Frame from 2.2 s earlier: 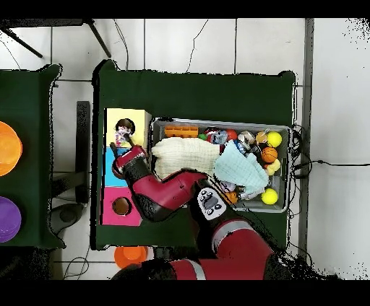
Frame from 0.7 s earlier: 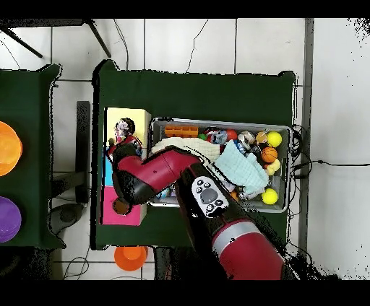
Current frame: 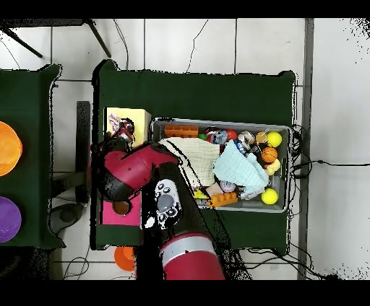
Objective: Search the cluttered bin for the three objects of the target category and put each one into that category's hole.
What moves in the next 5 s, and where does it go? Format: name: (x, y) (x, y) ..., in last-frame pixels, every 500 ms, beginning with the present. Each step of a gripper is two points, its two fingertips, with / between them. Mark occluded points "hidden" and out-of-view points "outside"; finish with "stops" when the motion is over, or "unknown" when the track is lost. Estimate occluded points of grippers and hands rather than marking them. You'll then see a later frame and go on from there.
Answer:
small doll in patterned dress: (120, 124) (120, 123) (126, 125) stops
gripper: (111, 130)/(120, 123) (111, 125)/(119, 118) (132, 108)/(139, 102) (157, 106)/(165, 100) (170, 113)/(179, 108) (173, 121)/(183, 117) (160, 121)/(170, 117) (156, 125)/(166, 121) (153, 136)/(163, 132) (151, 135)/(161, 130) (148, 133)/(158, 128)

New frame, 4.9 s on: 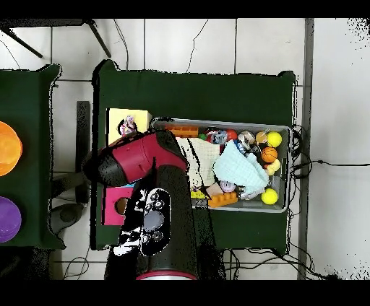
gripper: (148, 133)/(159, 128) (142, 128)/(152, 123) (133, 125)/(144, 120) (129, 125)/(129, 125) (124, 130)/(124, 130) (124, 130)/(124, 130) (119, 131)/(119, 131) (111, 131)/(111, 131) (119, 131)/(119, 131) (125, 131)/(125, 131) (130, 131)/(130, 131)

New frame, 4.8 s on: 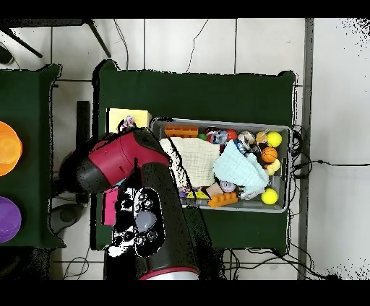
gripper: (128, 131)/(128, 131) (133, 132)/(133, 132) (137, 135)/(137, 135) (134, 135)/(134, 135) (131, 133)/(131, 133) (129, 128)/(129, 128) (129, 123)/(129, 123) (129, 123)/(129, 123) (130, 123)/(130, 123) (131, 125)/(131, 125) (134, 129)/(134, 129)

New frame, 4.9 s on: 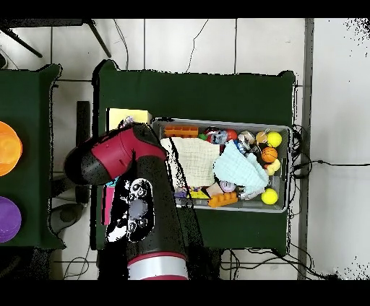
gripper: (133, 128)/(133, 128) (133, 131)/(133, 131) (127, 129)/(127, 129) (127, 121)/(127, 121) (131, 119)/(131, 119) (132, 117)/(132, 117) (132, 117)/(132, 117) (131, 120)/(131, 120) (128, 118)/(128, 118) (126, 112)/(126, 112) (138, 112)/(138, 112)

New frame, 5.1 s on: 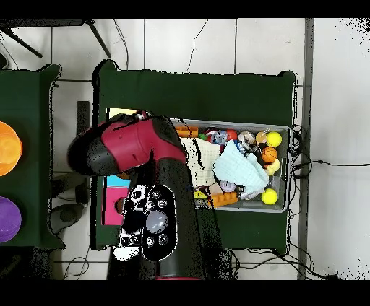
gripper: (143, 112)/(143, 112) (173, 112)/(173, 112) (195, 112)/(195, 112) (212, 117)/(212, 117) (229, 128)/(240, 122) (235, 138)/(246, 131) (224, 155)/(234, 148) (217, 160)/(225, 152) (222, 159)/(230, 151) (225, 161)/(233, 152) (219, 167)/(227, 159)

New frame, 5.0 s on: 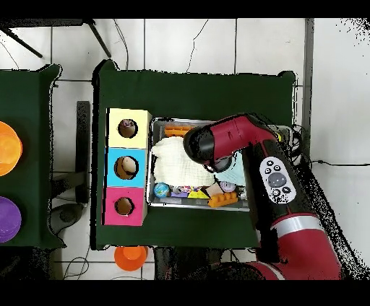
light blue cloth: (240, 169) (239, 170) (238, 171) (236, 172) (230, 173) (222, 174) (208, 176) (199, 179) (194, 181) (184, 185) (184, 193)
gripper: (220, 166)/(228, 158) (217, 168)/(224, 160) (221, 164)/(221, 164) (222, 166)/(222, 166) (221, 173)/(221, 173) (216, 178)/(216, 178) (212, 180)/(212, 180) (210, 185)/(210, 185) (205, 191)/(205, 191) (196, 192)/(196, 192) (191, 185)/(191, 185)

